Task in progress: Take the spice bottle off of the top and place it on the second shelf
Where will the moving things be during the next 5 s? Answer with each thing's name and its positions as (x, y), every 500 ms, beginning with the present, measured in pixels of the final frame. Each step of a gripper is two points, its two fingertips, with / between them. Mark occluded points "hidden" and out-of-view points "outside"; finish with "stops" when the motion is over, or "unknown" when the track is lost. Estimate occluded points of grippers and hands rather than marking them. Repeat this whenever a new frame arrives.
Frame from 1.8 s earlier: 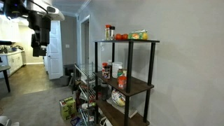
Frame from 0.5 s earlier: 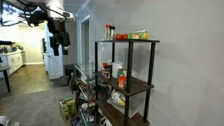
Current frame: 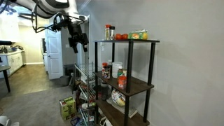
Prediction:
gripper: (86, 52)/(77, 53) (97, 46)/(90, 48) (102, 39)/(96, 41) (102, 39)/(97, 41) (102, 39)/(97, 41) (104, 36)/(98, 38) (108, 33)/(101, 35) (110, 32)/(104, 33) (113, 32)/(107, 33) (115, 31)/(109, 32) (114, 32)/(111, 33)

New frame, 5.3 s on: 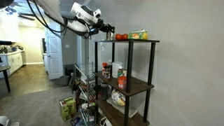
spice bottle with black cap: (112, 33) (109, 30) (104, 33) (104, 34) (101, 39) (98, 44) (99, 49) (101, 54) (100, 55) (101, 67) (105, 70)
gripper: (114, 32)/(111, 33) (111, 28)/(108, 29) (107, 30)/(104, 31) (107, 31)/(104, 32) (105, 37)/(102, 37) (101, 42)/(98, 42) (103, 51)/(100, 51) (104, 53)/(101, 53) (104, 54)/(101, 54) (104, 67)/(101, 65) (108, 70)/(104, 67)

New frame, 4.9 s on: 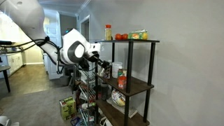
spice bottle with black cap: (104, 69) (108, 70) (115, 62) (117, 65) (115, 66) (114, 68) (116, 67) (116, 65) (116, 64) (117, 64) (116, 61)
gripper: (106, 69)/(103, 66) (111, 69)/(108, 66) (118, 63)/(115, 60) (121, 65)/(117, 62) (118, 67)/(114, 64) (117, 68)/(114, 65) (120, 69)/(116, 65) (120, 66)/(117, 62) (119, 64)/(115, 60) (121, 63)/(116, 60) (120, 60)/(114, 58)

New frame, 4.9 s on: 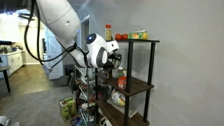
spice bottle with black cap: (116, 61) (116, 63) (113, 69) (113, 69) (115, 70) (118, 70) (120, 70) (119, 73) (119, 77) stops
green-label bottle with white cap: (120, 73) (120, 73) (120, 73) (120, 73) (125, 76) (131, 80) (137, 84) stops
gripper: (120, 60)/(115, 58) (119, 61)/(114, 60) (116, 68)/(111, 66) (115, 70)/(110, 68) (125, 65)/(119, 63) (124, 68)/(119, 66) (124, 69)/(118, 67) (124, 69)/(119, 67) (126, 68)/(120, 65) (128, 67)/(120, 63) (129, 66)/(121, 62)

